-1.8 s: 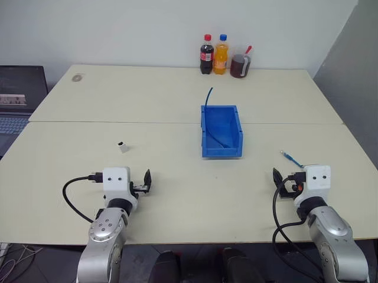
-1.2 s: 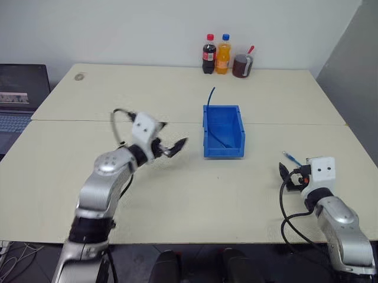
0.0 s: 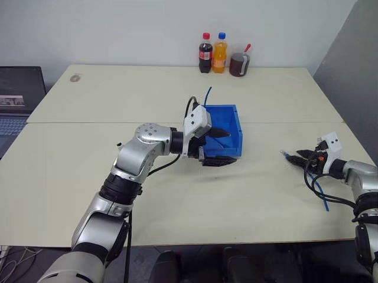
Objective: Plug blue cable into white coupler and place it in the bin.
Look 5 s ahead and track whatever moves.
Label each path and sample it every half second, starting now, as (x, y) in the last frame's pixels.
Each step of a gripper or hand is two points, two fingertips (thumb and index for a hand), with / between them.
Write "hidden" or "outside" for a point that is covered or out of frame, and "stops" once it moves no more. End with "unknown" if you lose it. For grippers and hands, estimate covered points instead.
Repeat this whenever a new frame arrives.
blue cable with clear plug: (308, 175) (307, 176) (289, 178) (239, 180) (236, 182) (233, 183) (231, 185) (231, 185) (232, 193) (234, 130) (262, 120)
left gripper: (237, 160)/(231, 134) (236, 159)/(229, 134) (194, 159)/(184, 135) (181, 216)/(170, 186) (186, 213)/(179, 185) (192, 210)/(187, 183) (198, 208)/(196, 182) (203, 204)/(201, 192) (203, 199)/(202, 194) (194, 151)/(193, 147) (218, 148)/(217, 145)
right gripper: (285, 157)/(296, 152) (283, 160)/(285, 157) (260, 169)/(262, 165) (211, 186)/(212, 182) (218, 188)/(220, 177) (225, 190)/(228, 172) (231, 194)/(236, 170) (236, 189)/(245, 167) (237, 189)/(246, 169) (229, 177)/(237, 160) (213, 154)/(220, 145)
human hand: outside outside (372, 143)/(368, 145) (366, 139)/(360, 142) outside outside outside (367, 140)/(361, 144) (358, 139)/(354, 137) (358, 136)/(354, 137) outside

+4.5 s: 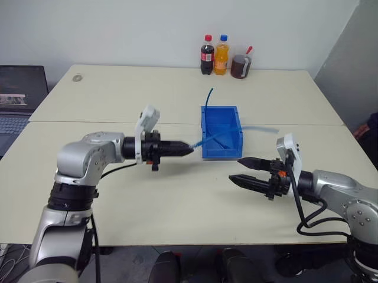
blue cable with clear plug: (234, 130) (262, 120) (265, 121) (268, 120) (271, 117) (268, 118) (267, 115) (264, 109) (266, 109) (268, 115) (269, 116)
left gripper: (194, 151)/(193, 147) (218, 148)/(217, 145) (220, 151)/(219, 148) (221, 153)/(219, 149) (221, 153)/(217, 146) (222, 154)/(217, 146) (222, 152)/(219, 148) (222, 151)/(220, 148) (223, 153)/(222, 150) (224, 154)/(222, 151) (220, 155)/(219, 150)
right gripper: (229, 177)/(237, 160) (213, 154)/(220, 145) (218, 152)/(222, 147) (222, 148)/(224, 146) (224, 146)/(226, 144) (221, 149)/(223, 147) (221, 150)/(223, 147) (221, 150)/(224, 147) (222, 148)/(224, 145) (223, 147)/(225, 144) (225, 147)/(227, 145)

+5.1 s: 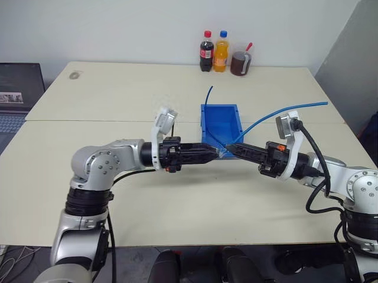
blue cable with clear plug: (269, 116) (268, 112) (268, 107) (272, 107) (277, 107) (283, 105) (252, 119) (239, 155) (237, 155) (235, 156) (233, 158)
white coupler: hidden hidden (125, 146) hidden hidden (154, 146) (206, 187) (212, 182) stops
left gripper: (219, 156)/(218, 150) (175, 156)/(156, 155) (131, 156)/(94, 160) (133, 153)/(106, 156) (133, 149)/(115, 152) (159, 148)/(150, 144) (210, 195)/(207, 184) (216, 188)/(212, 178) stops
right gripper: (226, 147)/(227, 145) (225, 141)/(227, 138) (224, 134)/(227, 131) (230, 133)/(232, 131) (234, 134)/(237, 131) (239, 133)/(242, 131) (217, 154)/(220, 150) (213, 181)/(216, 176) (212, 180)/(214, 175) (210, 179)/(212, 174) (209, 182)/(212, 176)

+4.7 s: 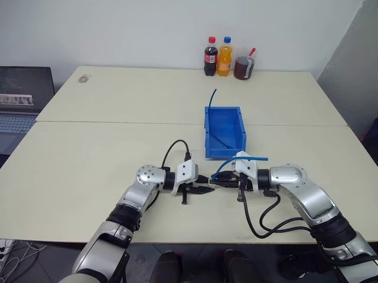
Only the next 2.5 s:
blue cable with clear plug: (235, 159) (232, 157) (228, 155) (226, 155) (229, 151) (253, 108)
white coupler: (211, 183) (211, 183) (210, 184) (209, 185) (210, 183) (217, 156)
left gripper: (215, 189)/(211, 180) (214, 190)/(211, 181) (213, 191)/(210, 181) (212, 191)/(209, 182) (210, 191)/(206, 180) (202, 183)/(195, 157)
right gripper: (210, 182)/(213, 176) (209, 182)/(211, 176) (208, 182)/(209, 176) (207, 183)/(208, 177) (209, 180)/(211, 175) (219, 148)/(223, 144)

